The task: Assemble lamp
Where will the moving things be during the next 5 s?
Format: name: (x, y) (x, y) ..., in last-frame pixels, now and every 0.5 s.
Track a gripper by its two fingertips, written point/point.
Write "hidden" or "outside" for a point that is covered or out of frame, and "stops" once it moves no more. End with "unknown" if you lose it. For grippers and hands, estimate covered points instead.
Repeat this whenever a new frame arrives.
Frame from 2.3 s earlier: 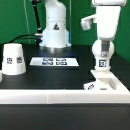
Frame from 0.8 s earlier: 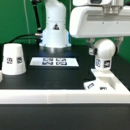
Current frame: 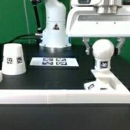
white lamp bulb: (103, 55) (103, 54) (103, 54) (104, 55) (104, 55) (104, 56) (105, 56) (106, 56) (106, 56) (105, 56) (104, 56)
gripper: (92, 54)/(114, 54) (93, 52)/(113, 54) (95, 52)/(112, 55) (100, 52)/(110, 56) (103, 52)/(109, 57) (99, 52)/(116, 55) (95, 53)/(118, 54) (96, 53)/(121, 52) (96, 55)/(116, 52) (100, 56)/(110, 52) (105, 58)/(106, 53)

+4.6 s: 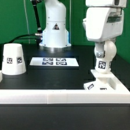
gripper: (101, 56)/(109, 52) (106, 58)/(105, 53) (108, 58)/(101, 53) (107, 58)/(102, 54) (105, 58)/(102, 54) (98, 57)/(107, 55) (96, 57)/(112, 56) (94, 56)/(114, 57) (94, 55)/(114, 58) (95, 55)/(113, 58) (98, 54)/(110, 59)

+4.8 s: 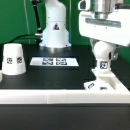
gripper: (97, 54)/(112, 58) (100, 55)/(109, 60) (101, 54)/(118, 58) (97, 53)/(121, 54) (95, 54)/(121, 53) (97, 56)/(117, 52) (96, 57)/(110, 52) (106, 58)/(104, 54) (109, 59)/(99, 54) (107, 58)/(99, 54) (102, 57)/(102, 55)

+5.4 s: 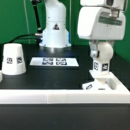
white lamp bulb: (102, 57) (102, 57) (103, 57) (102, 57) (103, 57) (104, 56) (104, 56) (99, 56) (94, 55) stops
white lamp base: (100, 84) (100, 84) (101, 84) (102, 84) (102, 84) (102, 83) (99, 82) (96, 83) (92, 83) (91, 83) (91, 83)
gripper: (97, 56)/(105, 55) (94, 56)/(109, 56) (93, 55)/(112, 56) (92, 55)/(113, 57) (93, 54)/(112, 57) (98, 54)/(112, 57) (102, 53)/(111, 57) (106, 53)/(107, 57) (107, 52)/(108, 58) (108, 50)/(115, 54) (106, 51)/(117, 56)

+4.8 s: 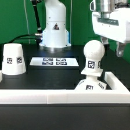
white lamp bulb: (94, 56) (94, 56) (94, 56) (94, 56) (93, 56) (92, 56) (91, 56) stops
gripper: (107, 50)/(118, 55) (106, 52)/(117, 57) (96, 51)/(112, 55) (91, 52)/(107, 56) (71, 51)/(91, 54) (60, 51)/(80, 54) (41, 51)/(61, 53) (29, 50)/(49, 52) (19, 44)/(39, 45) (17, 45)/(36, 46) (13, 45)/(32, 47)

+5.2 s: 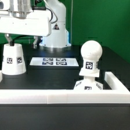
white lamp base: (89, 83) (89, 83) (89, 83) (89, 83) (89, 83) (89, 83) (89, 83) (89, 83) (89, 83) (86, 83) (84, 83)
white lamp shade: (14, 59) (14, 59) (15, 59) (24, 57) (41, 49) (57, 37) (60, 36) (79, 21) (90, 23) (88, 39) (87, 49)
gripper: (13, 46)/(32, 48) (13, 50)/(31, 53) (18, 53)/(27, 54) (31, 53)/(32, 53) (54, 44)/(55, 44) (66, 31)/(68, 31) (71, 29)/(72, 29) (88, 15)/(90, 15) (103, 15)/(104, 15) (103, 31)/(104, 32) (99, 44)/(101, 44)

